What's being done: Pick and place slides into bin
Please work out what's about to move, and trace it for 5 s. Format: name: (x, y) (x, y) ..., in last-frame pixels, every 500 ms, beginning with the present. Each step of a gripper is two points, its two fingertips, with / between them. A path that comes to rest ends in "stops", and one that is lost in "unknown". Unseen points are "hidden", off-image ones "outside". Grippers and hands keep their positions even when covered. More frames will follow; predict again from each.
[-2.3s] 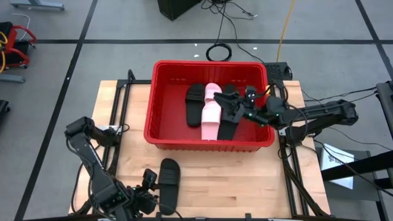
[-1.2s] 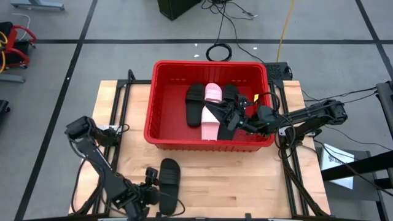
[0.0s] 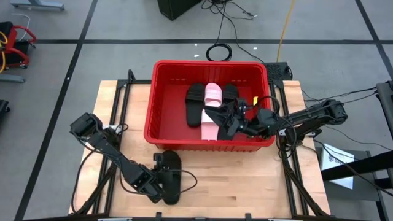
black slide sandal: (171, 177) (170, 189) (168, 200) (176, 196) (178, 189) (184, 156) (190, 117) (193, 114) (196, 110) (193, 110) (191, 115)
robot's left gripper: (169, 170)/(169, 172) (169, 179)/(169, 180) (171, 186)/(171, 187) (177, 187)/(177, 187) (178, 173)/(178, 174) (181, 139)/(181, 139) (186, 104)/(186, 105) (194, 100)/(194, 101) (195, 105)/(195, 106) (189, 101)/(189, 102) (188, 106)/(188, 107)
robot's right gripper: (208, 109)/(205, 105) (206, 112)/(204, 108) (207, 110)/(205, 107) (207, 109)/(205, 106) (208, 107)/(207, 103) (222, 87)/(221, 81) (227, 71)/(228, 68) (232, 61)/(233, 58) stops

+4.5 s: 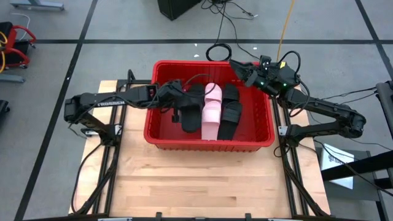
black slide sandal: (193, 110) (191, 115) (190, 118) stops
robot's left gripper: (189, 101)/(189, 102) (188, 106)/(188, 107) (188, 109)/(188, 110) (192, 110)/(192, 111) (192, 111)/(192, 112) (192, 110)/(192, 115) (193, 113)/(193, 121) (187, 104)/(189, 113) (175, 96)/(178, 104) (163, 96)/(164, 105) (158, 97)/(160, 106)
robot's right gripper: (232, 61)/(232, 59) (231, 61)/(232, 59) (231, 60)/(231, 59) (230, 61)/(231, 59) (230, 61)/(231, 60) (230, 62)/(230, 60) (229, 62)/(230, 61) (228, 65)/(229, 63) (231, 62)/(231, 60) (229, 70)/(229, 65) (231, 79)/(229, 73)

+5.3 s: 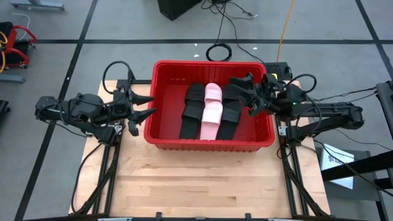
robot's left gripper: (155, 98)/(157, 108) (157, 107)/(158, 115) (157, 108)/(158, 118) (156, 95)/(157, 104) (144, 90)/(145, 99) (143, 95)/(143, 103) (139, 100)/(138, 107) (130, 101)/(129, 109) (123, 98)/(123, 107) (130, 102)/(130, 110) (134, 103)/(133, 111)
robot's right gripper: (235, 84)/(232, 77) (250, 79)/(246, 71) (250, 79)/(246, 71) (250, 79)/(246, 72) (260, 79)/(257, 71) (289, 94)/(282, 86) (288, 99)/(282, 92) (306, 102)/(300, 94) (314, 108)/(308, 99) (306, 108)/(301, 100) (304, 108)/(298, 100)

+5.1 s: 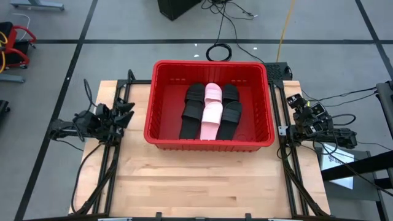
robot's left gripper: (135, 104)/(134, 112) (142, 113)/(141, 121) (146, 116)/(145, 123) (152, 124)/(150, 132) (152, 130)/(150, 139) stops
robot's right gripper: (303, 108)/(298, 100) (293, 112)/(288, 104) (283, 119)/(279, 109) (258, 125)/(256, 117) (252, 129)/(251, 120) (253, 128)/(252, 120) (258, 126)/(257, 117) stops

